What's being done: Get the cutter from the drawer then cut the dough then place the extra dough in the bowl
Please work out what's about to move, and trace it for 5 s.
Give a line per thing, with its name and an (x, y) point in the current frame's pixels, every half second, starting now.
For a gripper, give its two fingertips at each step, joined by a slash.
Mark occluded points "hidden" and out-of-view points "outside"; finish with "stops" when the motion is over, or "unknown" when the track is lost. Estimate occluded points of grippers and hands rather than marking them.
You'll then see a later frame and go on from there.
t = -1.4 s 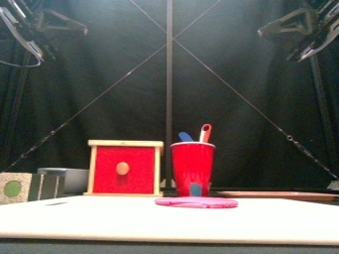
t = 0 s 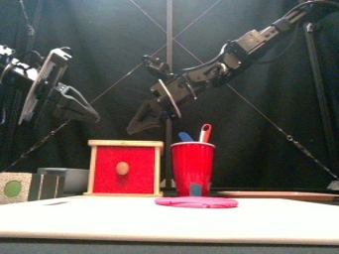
red drawer with wooden knob: (124, 170) (124, 170) (124, 170) (124, 170) (124, 170) (124, 170) (124, 170) (122, 170) (120, 170) (118, 170) (117, 170)
left gripper: (97, 121)/(99, 118) (109, 137)/(112, 133) (110, 151)/(123, 138) (108, 167)/(127, 151) (113, 179)/(132, 165) (118, 180)/(132, 170) (119, 177)/(131, 169) (117, 177)/(129, 168) (113, 177)/(126, 168) (111, 178)/(124, 169) (110, 180)/(124, 170)
right gripper: (130, 133)/(128, 130) (125, 140)/(123, 138) (125, 142)/(123, 139) stops

